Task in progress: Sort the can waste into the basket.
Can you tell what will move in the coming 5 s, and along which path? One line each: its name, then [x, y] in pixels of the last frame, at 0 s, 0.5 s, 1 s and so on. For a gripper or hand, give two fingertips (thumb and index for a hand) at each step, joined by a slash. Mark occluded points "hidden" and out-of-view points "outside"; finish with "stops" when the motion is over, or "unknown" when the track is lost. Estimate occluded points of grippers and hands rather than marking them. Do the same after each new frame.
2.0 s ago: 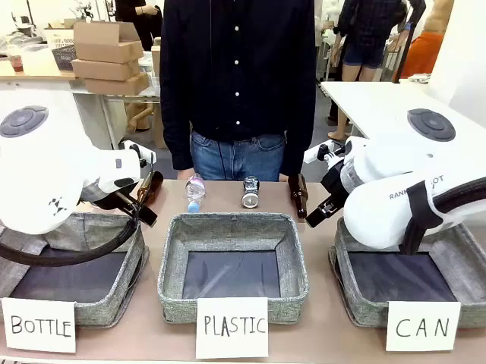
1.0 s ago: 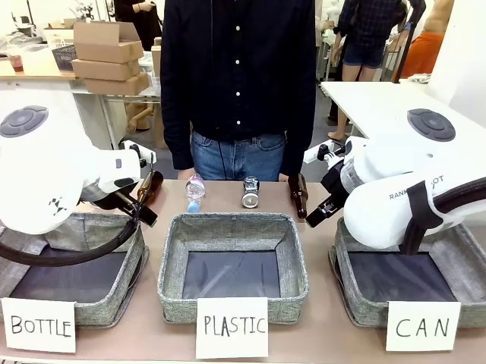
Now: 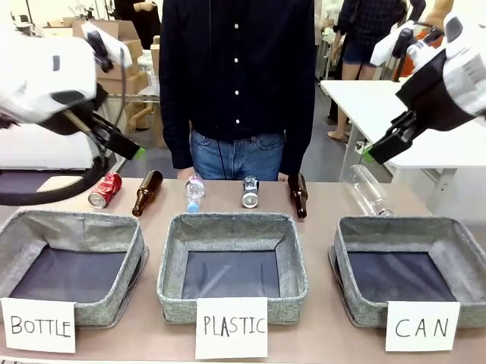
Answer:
brown glass bottle: [149, 191] [149, 191] [149, 192] [148, 192] [191, 96] [210, 20] [171, 89] [119, 192] [80, 274] [86, 276] [86, 276]
hand on the left: [193, 183]/[186, 190] [192, 182]/[185, 190] [181, 186]/[170, 191] [163, 193]/[144, 194] [201, 102]/[183, 88] [217, 18]/[206, 13] [179, 77]/[158, 79] [130, 171]/[94, 177] [110, 232]/[71, 240] [189, 177]/[182, 183] [182, 182]/[177, 189]
robot's left gripper: [139, 154]/[109, 129] [112, 101]/[93, 101] [7, 67]/[15, 95] [10, 74]/[16, 102] stops
robot's right gripper: [393, 130]/[365, 158] [384, 143]/[364, 147] [454, 115]/[464, 77] [447, 121]/[455, 84] [453, 120]/[462, 83] [446, 124]/[448, 89] [387, 122]/[363, 104] [355, 132]/[331, 119] [275, 180]/[247, 174] [271, 181]/[243, 176] [263, 191]/[235, 188]

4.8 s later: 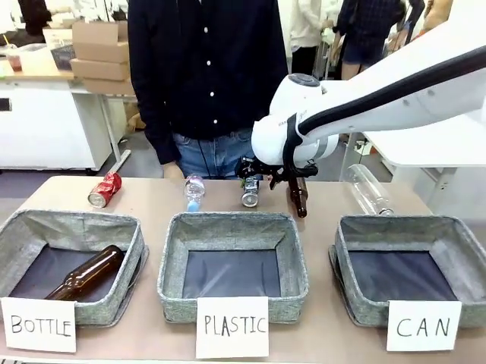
small plastic bottle with blue cap: [195, 193] [195, 193] [195, 193] [195, 193] [204, 115] [217, 37] [216, 166] [216, 259] [218, 274] stops
crushed black and silver can: [251, 192] [251, 192] [251, 192] [253, 190] [268, 178] [301, 172] [385, 195] [432, 212] [427, 213] [416, 263] [413, 275]
hand on the left: [183, 181]/[177, 189] [181, 183]/[176, 190] [195, 181]/[181, 189] [206, 183]/[185, 189] [215, 111]/[199, 113] [229, 32]/[216, 33] [233, 154]/[208, 166] [235, 242]/[208, 257] [219, 164]/[212, 172] [187, 171]/[182, 179] [185, 182]/[178, 189]
hand on the right: outside outside outside outside outside [273, 183]/[280, 190] [278, 181]/[283, 188] [281, 181]/[286, 187] [279, 182]/[284, 189] [266, 181]/[271, 188] [265, 180]/[270, 186]
robot's right gripper: [270, 188]/[242, 185] [258, 195]/[231, 193] [250, 196]/[244, 196] [250, 196]/[248, 196] [252, 193]/[252, 193] [285, 183]/[285, 183] [380, 212]/[380, 212] [417, 231]/[417, 231] [420, 229]/[410, 230] [431, 225]/[403, 228] [429, 217]/[393, 218]

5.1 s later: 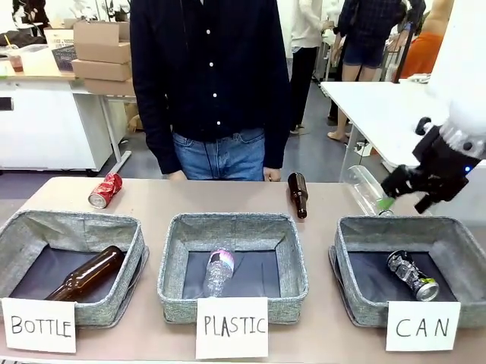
brown glass bottle: [298, 193] [298, 193] [266, 121] [234, 49] [228, 27] [228, 18] [176, 26] [70, 216] [55, 274] stops
hand on the left: [186, 182]/[179, 190] [186, 183]/[180, 190] [190, 182]/[183, 190] [194, 181]/[187, 190] [207, 101]/[208, 112] [223, 2]/[235, 16] [188, 26]/[168, 20] [84, 212]/[60, 207] [69, 263]/[36, 266] [192, 146]/[190, 152] [185, 167]/[181, 175]
hand on the right: [266, 180]/[271, 186] [279, 153]/[296, 166] [256, 92]/[262, 106] [233, 30]/[228, 47] [230, 11]/[223, 22] [232, 2]/[226, 6] [275, 145]/[278, 152] [274, 180]/[279, 184] [269, 179]/[274, 182] [265, 180]/[271, 186] [264, 180]/[270, 186]
robot's left gripper: [6, 74]/[13, 102] [6, 74]/[13, 102] [6, 74]/[13, 102] [6, 74]/[13, 102] [6, 74]/[13, 102] [6, 74]/[13, 102] [2, 72]/[11, 101] outside/[6, 100] outside/[9, 101] [4, 77]/[9, 104] [72, 128]/[46, 132]
robot's right gripper: [416, 210]/[382, 204] [392, 162]/[381, 124] [392, 171]/[373, 140] stops

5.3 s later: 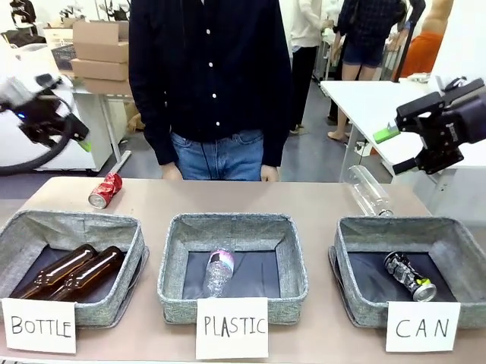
small plastic bottle with blue cap: [218, 274] [218, 274] [218, 274] [218, 274] [218, 274] [218, 273] [216, 272] [207, 269] [200, 266] stops
large clear plastic bottle: [368, 193] [368, 193] [368, 193] [323, 133] [278, 72] [242, 55] [243, 206] [240, 268] stops
crushed red can: [106, 190] [106, 190] [106, 190] [107, 190] [109, 189] [109, 187] [106, 183] [88, 162] [56, 153] [29, 173] [142, 164]
hand on the left: [181, 180]/[176, 188] [188, 179]/[182, 187] [196, 178]/[189, 187] [195, 178]/[188, 187] [194, 178]/[187, 187] [192, 178]/[185, 187] [188, 178]/[182, 186] [187, 179]/[181, 187] [184, 180]/[178, 188] [178, 181]/[172, 189] outside
hand on the right: [263, 180]/[269, 187] [282, 172]/[291, 176] [324, 152]/[342, 153] [290, 106]/[309, 107] [256, 61]/[276, 62] [229, 52]/[250, 55] [233, 189]/[253, 206] [248, 195]/[259, 212] [260, 158]/[263, 166] [258, 180]/[265, 184] [263, 179]/[269, 185]
robot's left gripper: [87, 149]/[60, 151] [110, 165]/[84, 165] [111, 174]/[86, 174] [116, 187]/[91, 186] [116, 192]/[95, 191] [111, 194]/[107, 194] [113, 195]/[105, 194] [103, 171]/[103, 171] [61, 174]/[61, 174] [51, 189]/[51, 189] [144, 178]/[144, 178]
robot's right gripper: [394, 171]/[375, 139] [394, 171]/[376, 139] [394, 171]/[376, 139] [394, 171]/[376, 139] [394, 171]/[376, 139] [394, 171]/[376, 139] [394, 171]/[376, 139] [394, 171]/[376, 139] [394, 170]/[376, 139] [394, 171]/[376, 139] [463, 125]/[444, 91]

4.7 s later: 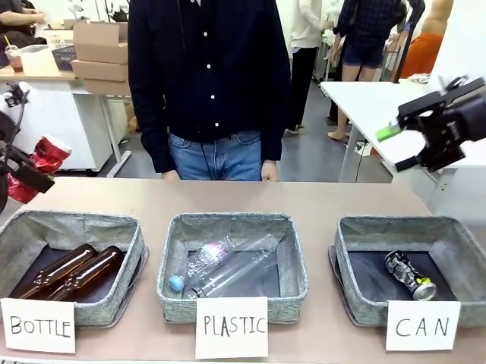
crushed black and silver can: [410, 276] [410, 276] [410, 276] [410, 276] [412, 276] [421, 275] [431, 274] [438, 274] stops
crushed red can: [36, 170] [212, 161] [361, 210] [382, 221] [388, 227] [390, 245] [391, 263] [392, 278] stops
hand on the left: [179, 182]/[173, 190] outside [186, 180]/[180, 188] [190, 181]/[183, 189] [191, 181]/[185, 189] [192, 181]/[185, 189] [192, 181]/[186, 189] [193, 180]/[186, 189] [192, 180]/[185, 189] stops
robot's left gripper: [58, 186]/[58, 186] [234, 185]/[234, 185] [361, 225]/[361, 225] [389, 235]/[389, 235] [395, 253]/[389, 222] [395, 253]/[389, 224] [391, 252]/[385, 222] [323, 189]/[308, 174] [202, 101]/[180, 117] [65, 68]/[70, 103] [36, 108]/[46, 141]
robot's right gripper: [396, 168]/[378, 137] outside outside outside outside outside outside outside outside/[478, 129] [359, 149]/[342, 111] [324, 151]/[313, 103]

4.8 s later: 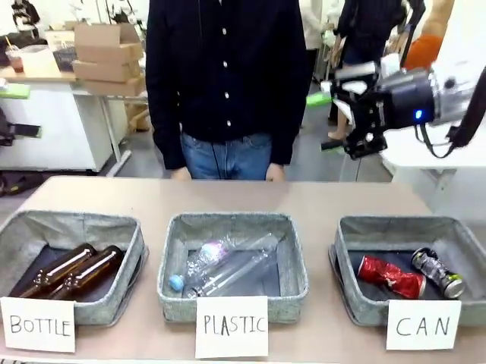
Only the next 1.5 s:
robot's right gripper: [320, 148]/[307, 104] [363, 153]/[353, 104] [335, 157]/[323, 109] [336, 157]/[324, 108]

